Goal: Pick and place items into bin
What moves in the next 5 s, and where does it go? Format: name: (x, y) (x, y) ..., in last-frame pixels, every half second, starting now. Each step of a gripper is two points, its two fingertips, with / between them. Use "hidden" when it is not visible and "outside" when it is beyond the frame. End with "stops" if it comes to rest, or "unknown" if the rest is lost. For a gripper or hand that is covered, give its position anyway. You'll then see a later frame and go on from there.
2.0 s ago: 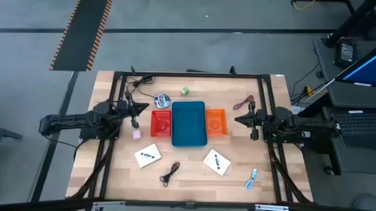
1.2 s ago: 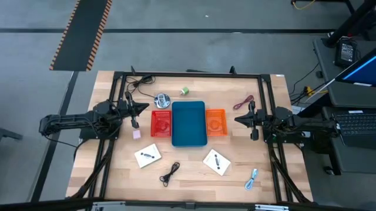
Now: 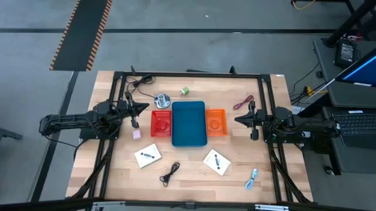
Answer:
robot's left gripper: (149, 104)/(149, 105) (149, 104)/(149, 105) (149, 104)/(149, 105) (149, 104)/(149, 105) (149, 104)/(149, 105) (150, 116)/(150, 117) (150, 113)/(150, 113) (150, 110)/(150, 110) (151, 105)/(151, 106) (155, 114)/(155, 114) (147, 125)/(147, 125)
robot's right gripper: (235, 119)/(235, 119) (235, 119)/(235, 119) (235, 119)/(235, 119) (235, 119)/(235, 119) (235, 119)/(235, 119) (235, 119)/(235, 119) (237, 117)/(237, 117) (236, 112)/(236, 112) (231, 105)/(231, 105) (226, 106)/(226, 106) (224, 108)/(224, 108)

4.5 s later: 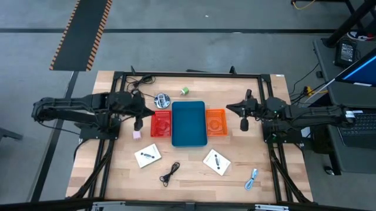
robot's left gripper: (155, 114)/(155, 114) (147, 125)/(147, 125) (141, 127)/(141, 127) (141, 127)/(141, 127) (139, 124)/(141, 130) (133, 126)/(136, 134) (134, 129)/(136, 136) (136, 132)/(138, 139) stops
robot's right gripper: (226, 106)/(226, 106) (224, 108)/(224, 108) (220, 109)/(220, 109) stops

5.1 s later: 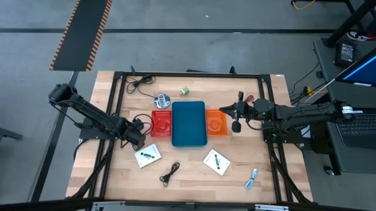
pink charger plug: hidden hidden hidden hidden hidden hidden hidden hidden (169, 114) (176, 114) (179, 111)
robot's left gripper: (134, 134)/(138, 139) (135, 134)/(141, 137) (135, 134)/(142, 135) (133, 135)/(140, 136) (133, 135)/(139, 137) (134, 138)/(138, 140) (137, 131)/(141, 133) (148, 121)/(151, 123) (167, 113)/(169, 117) (178, 114)/(178, 118) (181, 110)/(181, 115)

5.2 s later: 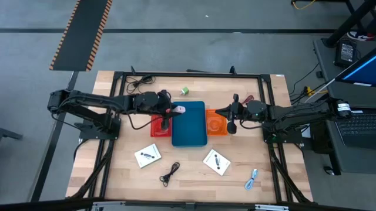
pink charger plug: (180, 110) (182, 112) (185, 114) (187, 116) stops
robot's left gripper: (181, 108)/(181, 113) (186, 109)/(186, 113) (188, 112)/(189, 115) (187, 116)/(188, 120) (187, 114)/(188, 119) (189, 112)/(189, 117) (191, 105)/(191, 108) (182, 115)/(182, 116) (175, 118)/(175, 119) (176, 122)/(176, 122) (178, 117)/(178, 117)
robot's right gripper: (215, 111)/(215, 111) (215, 111)/(215, 111) (213, 112)/(213, 112) (211, 112)/(211, 112) (211, 112)/(211, 112) (211, 112)/(211, 112) (211, 113)/(211, 113) (211, 119)/(211, 119) (211, 119)/(211, 119) (211, 117)/(211, 117) (222, 109)/(222, 109)

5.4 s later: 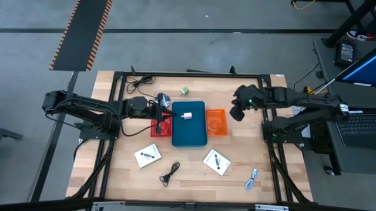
maroon coiled cable: hidden hidden (244, 103) (244, 103) (244, 103) (245, 104) (245, 105) (240, 103) (234, 102) (229, 100) (220, 108)
robot's right gripper: (232, 102)/(233, 102) (233, 103)/(235, 100) (236, 98)/(238, 93) (244, 101)/(245, 96) (242, 104)/(242, 99) (244, 105)/(244, 100) (244, 107)/(244, 104) (242, 103)/(242, 103) (239, 100)/(239, 100) (226, 100)/(226, 100) (218, 108)/(218, 108)

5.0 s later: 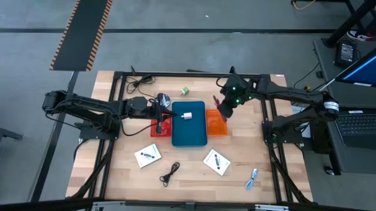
maroon coiled cable: (220, 108) (217, 117) (215, 118) (215, 120) (215, 121) stops
robot's left gripper: (178, 115)/(178, 115) (178, 115)/(178, 115) (178, 115)/(178, 115) (178, 115)/(178, 115) (178, 115)/(178, 115) (178, 115)/(178, 115) (178, 115)/(178, 115) (178, 115)/(178, 115) (178, 121)/(178, 121) (188, 139)/(188, 139) (199, 157)/(199, 157)
robot's right gripper: (218, 108)/(218, 108) (215, 116)/(215, 116) (213, 118)/(213, 118) (216, 119)/(216, 119) (215, 120)/(216, 119) (213, 119)/(215, 117) (215, 117)/(215, 116) (216, 122)/(216, 122) (221, 133)/(221, 132) (223, 141)/(223, 141) (230, 151)/(230, 151)

